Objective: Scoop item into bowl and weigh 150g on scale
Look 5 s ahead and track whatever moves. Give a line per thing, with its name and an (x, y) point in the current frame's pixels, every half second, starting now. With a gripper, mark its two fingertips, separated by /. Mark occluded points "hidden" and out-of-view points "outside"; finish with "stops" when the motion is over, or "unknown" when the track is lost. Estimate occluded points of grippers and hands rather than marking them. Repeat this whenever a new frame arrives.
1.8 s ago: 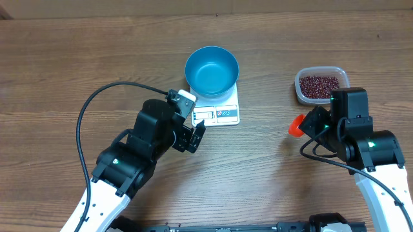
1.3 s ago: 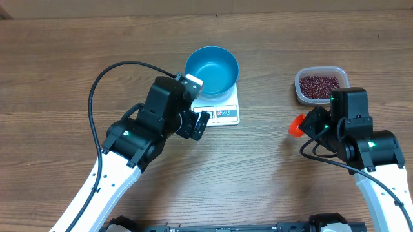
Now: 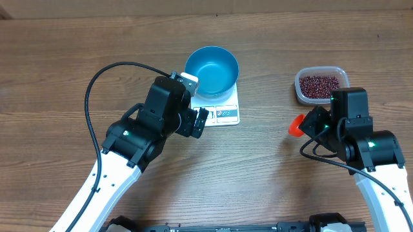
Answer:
red measuring scoop: (299, 126) (299, 126) (299, 126) hidden hidden hidden (334, 82) (327, 83) (326, 84) (323, 86) (319, 87)
robot's right gripper: (309, 123)/(309, 123) (309, 123)/(309, 123) (309, 123)/(309, 123) (316, 117)/(316, 117) (329, 85)/(329, 85) (338, 87)/(338, 87) (334, 88)/(334, 88) (326, 91)/(326, 91) (326, 92)/(326, 92) (321, 96)/(321, 96) (315, 96)/(315, 96)

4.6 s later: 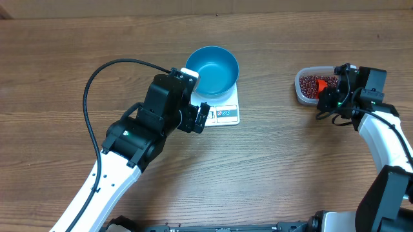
red measuring scoop: (322, 86) (319, 87) (317, 87) (317, 88) (317, 88) (316, 88) (316, 88) (318, 89) (324, 87) (322, 82) (303, 81)
robot's right gripper: (320, 96)/(320, 96) (314, 96)/(314, 96) (315, 96)/(315, 96) (315, 96)/(315, 96) (316, 95)/(316, 95) (319, 95)/(319, 95) (319, 97)/(319, 97) (325, 98)/(325, 98) (332, 95)/(332, 95) (331, 92)/(331, 92) (317, 90)/(317, 90)

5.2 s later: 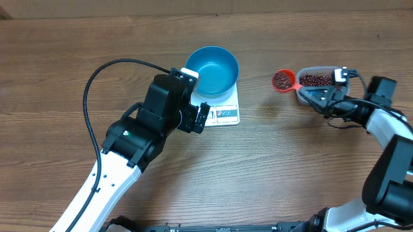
red measuring scoop: (286, 82) (252, 83) (228, 74) (225, 65) (215, 65) (216, 68) (216, 69) (216, 67) (216, 63) (246, 58) (276, 55)
robot's right gripper: (297, 91)/(297, 91) (267, 89)/(267, 89) (242, 80)/(242, 80) (236, 73)/(236, 73) (226, 74)/(226, 74) (227, 77)/(227, 77) (228, 79)/(228, 79) (227, 76)/(227, 76) (227, 73)/(227, 73) (244, 69)/(244, 69) (298, 77)/(298, 77)

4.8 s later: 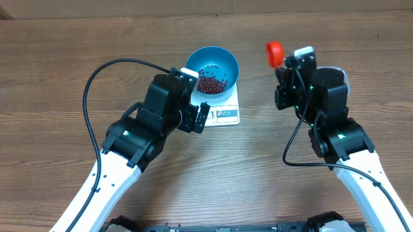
red measuring scoop: (276, 55) hidden hidden hidden hidden hidden hidden (321, 80) (319, 80) (318, 80) (320, 83)
robot's right gripper: (281, 73)/(281, 73) (310, 83)/(310, 83) (331, 95)/(331, 95) (327, 95)/(327, 95) (331, 94)/(331, 94) (326, 92)/(326, 92) (322, 95)/(322, 95) (314, 94)/(314, 94) (312, 92)/(312, 92) (309, 91)/(309, 91) (314, 93)/(314, 93)

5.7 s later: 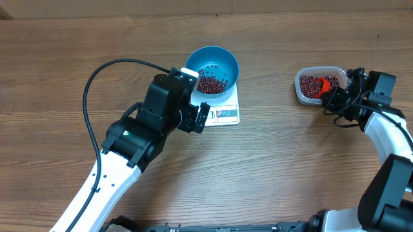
red measuring scoop: (323, 88) (320, 87) (319, 85) (319, 84) (323, 82) (324, 80) (309, 77) (277, 77) (246, 72) (223, 65) (226, 61)
robot's right gripper: (322, 96)/(322, 96) (316, 95)/(316, 95) (313, 94)/(313, 94) (326, 93)/(326, 93) (330, 93)/(330, 93) (333, 92)/(333, 92) (328, 89)/(328, 89) (288, 90)/(288, 90) (252, 81)/(252, 81) (236, 74)/(236, 74) (238, 71)/(238, 71)

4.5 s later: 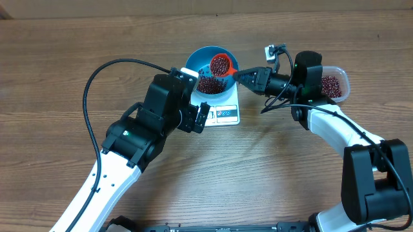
red measuring scoop: (223, 66) (226, 62) (218, 63) (215, 64) (218, 60) (224, 53) (232, 47) (263, 49) (299, 60) (324, 71) (329, 77)
robot's right gripper: (235, 75)/(235, 75) (238, 71)/(238, 71) (229, 75)/(229, 75) (229, 75)/(229, 75) (229, 76)/(229, 76) (230, 74)/(230, 74) (248, 58)/(248, 58) (278, 63)/(278, 63) (305, 74)/(305, 74) (330, 84)/(330, 84) (339, 93)/(339, 93)

